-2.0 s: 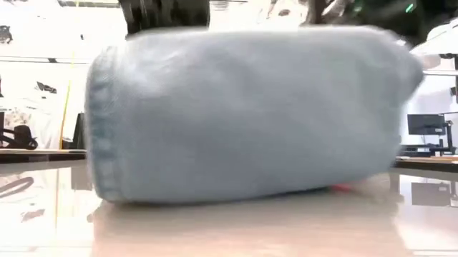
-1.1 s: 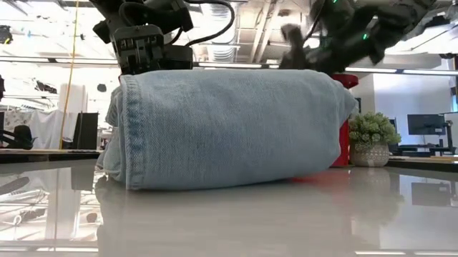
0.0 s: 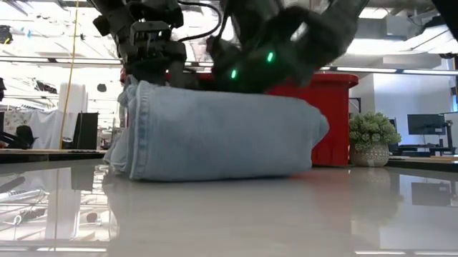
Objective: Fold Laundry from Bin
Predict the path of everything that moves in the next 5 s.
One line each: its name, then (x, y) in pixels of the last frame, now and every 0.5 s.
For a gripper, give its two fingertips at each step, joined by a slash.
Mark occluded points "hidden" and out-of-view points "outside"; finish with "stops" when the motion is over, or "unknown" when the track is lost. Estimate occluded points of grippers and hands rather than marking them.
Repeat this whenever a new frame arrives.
folded light blue jeans: (216, 133) (210, 138) (195, 132) (224, 117) (230, 115) (215, 119) (211, 127) (214, 134) (216, 133) (217, 131) (218, 128)
robot's left gripper: (166, 107)/(167, 103) (164, 63)/(165, 55) (138, 135)/(140, 128) (158, 67)/(158, 59) (130, 65)/(129, 62) (111, 160)/(111, 160) (127, 148)/(127, 148) (176, 14)/(176, 14) (207, 73)/(208, 68) (193, 51)/(195, 36) (185, 69)/(190, 59)
robot's right gripper: (193, 123)/(193, 123) (187, 148)/(187, 148) (151, 154)/(151, 154) (168, 34)/(168, 34) (170, 112)/(171, 112) (168, 166)/(169, 166) (192, 19)/(192, 20) (231, 136)/(231, 137) (216, 15)/(216, 17) outside (246, 15)/(246, 20)

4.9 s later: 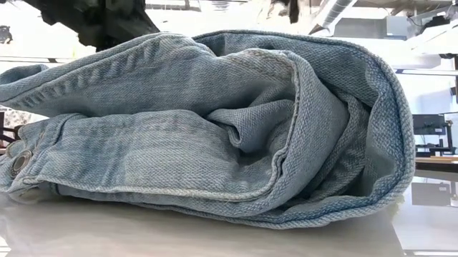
robot's left gripper: (180, 66)/(184, 56) (195, 80)/(202, 70) (196, 98)/(201, 92) (178, 109)/(182, 104) (174, 99)/(178, 95) (175, 101)/(179, 97) (177, 99)/(182, 95) (178, 98)/(183, 95) (178, 99)/(183, 95) (177, 101)/(181, 97) (175, 103)/(179, 99)
robot's right gripper: outside/(248, 4) (220, 52)/(222, 59) (215, 106)/(222, 107) (272, 119)/(276, 118) (254, 91)/(259, 96) (247, 122)/(256, 128) (258, 94)/(258, 94) (283, 36)/(283, 36) (268, 80)/(269, 80) (252, 95)/(255, 96) (219, 127)/(220, 129)

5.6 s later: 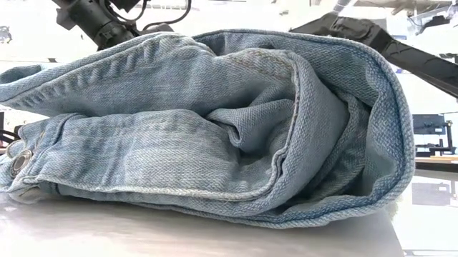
dark jeans with white tag: hidden hidden hidden hidden hidden hidden (288, 46) (335, 46) (331, 66) (315, 82) (316, 82)
robot's left gripper: (175, 104)/(179, 99) (178, 97)/(184, 94) (182, 93)/(188, 89) (182, 99)/(187, 94) (181, 103)/(186, 98) (197, 83)/(202, 77) outside outside outside outside outside
robot's right gripper: (225, 127)/(225, 127) (243, 17)/(243, 17) (226, 97)/(228, 102) (221, 142)/(226, 142) (227, 95)/(227, 95) outside outside outside outside outside outside

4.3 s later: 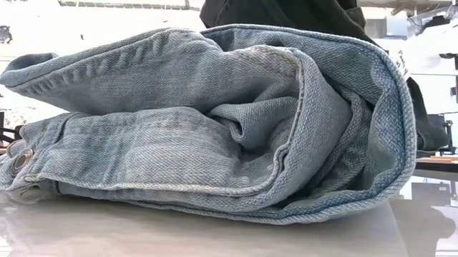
dark jeans with white tag: (315, 82) (316, 82) (316, 82) (318, 81) (327, 71) (322, 54) (310, 51) (301, 58) (291, 64) (279, 64) (264, 58)
robot's right gripper: outside outside outside outside outside outside outside/(389, 15) (409, 46)/(398, 71) (441, 71)/(413, 93) (413, 133)/(386, 133) (392, 118)/(372, 118)

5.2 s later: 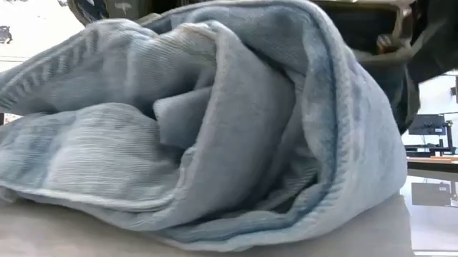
folded light blue jeans: (206, 127) (205, 127) (205, 127) (205, 127) (205, 127) (205, 127) (205, 129) (206, 131) (202, 133) (183, 139) (172, 143)
dark jeans with white tag: (261, 54) (258, 54) (240, 57) (234, 56) (241, 52) (240, 47) (251, 51) (263, 54) (275, 59) (291, 71) (301, 79)
robot's right gripper: (385, 93)/(382, 94) outside outside outside outside outside outside outside outside outside outside

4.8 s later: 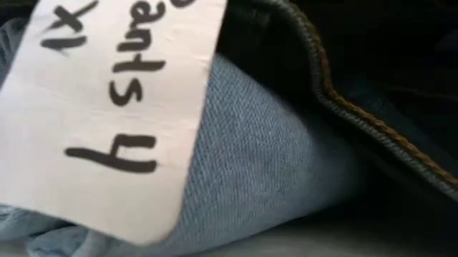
dark jeans with white tag: (301, 79) (301, 79) (301, 79) (301, 79) (303, 80) (305, 81) (298, 76) (267, 70) (231, 69) (225, 71) (225, 68)
robot's right gripper: outside outside outside outside outside outside/(421, 236) outside outside outside outside outside

